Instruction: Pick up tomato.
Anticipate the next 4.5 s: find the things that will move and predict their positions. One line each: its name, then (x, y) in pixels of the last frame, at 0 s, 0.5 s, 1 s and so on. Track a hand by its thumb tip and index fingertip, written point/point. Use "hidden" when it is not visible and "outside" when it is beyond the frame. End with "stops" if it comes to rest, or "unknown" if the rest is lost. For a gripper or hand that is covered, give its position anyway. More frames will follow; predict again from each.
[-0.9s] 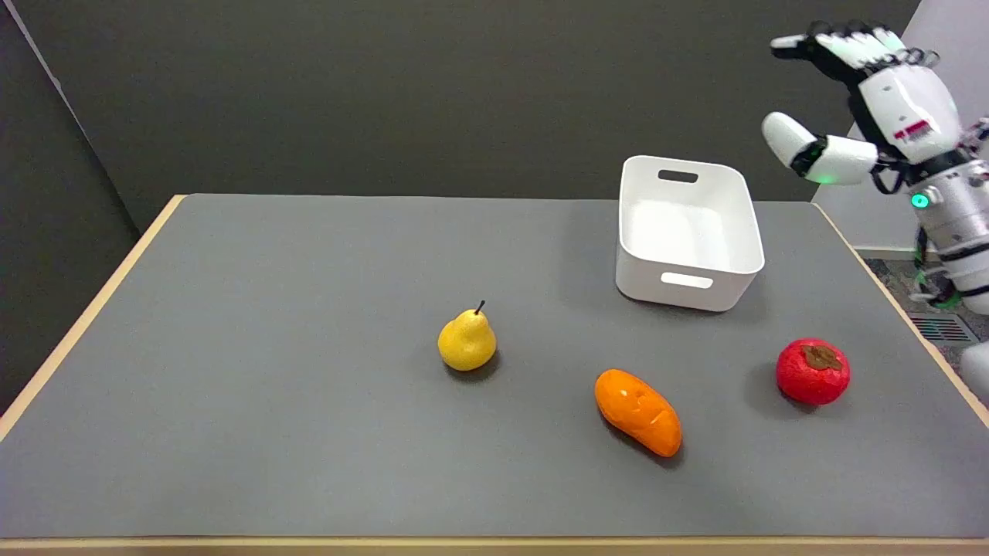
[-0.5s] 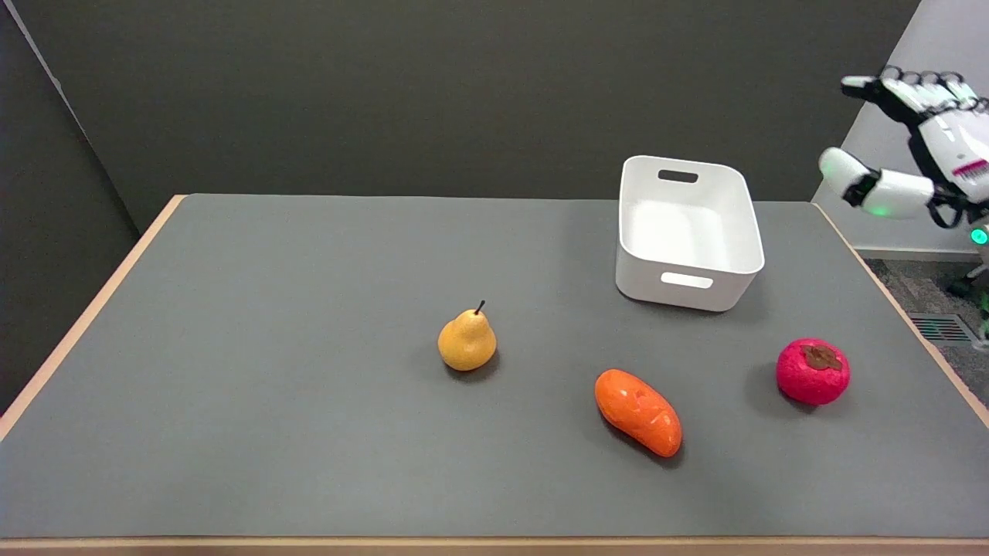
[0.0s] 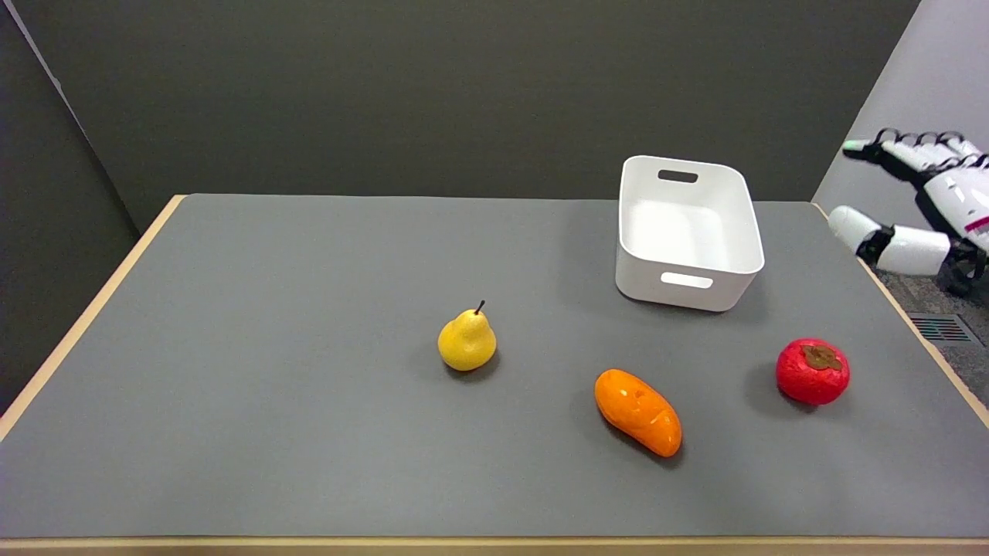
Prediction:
red tomato: (813, 372) (813, 372) (813, 372) (813, 372) (813, 372) (813, 372) (813, 370) (813, 364) (808, 344) (814, 293)
white five-fingered robot hand: (835, 215)/(845, 148) (809, 269)/(813, 213) (796, 319)/(800, 263) (789, 359)/(795, 293) (786, 378)/(789, 309) (782, 391)/(786, 322) (785, 395)/(784, 330) (788, 393)/(784, 331) (775, 377)/(795, 307) (777, 327)/(802, 258)

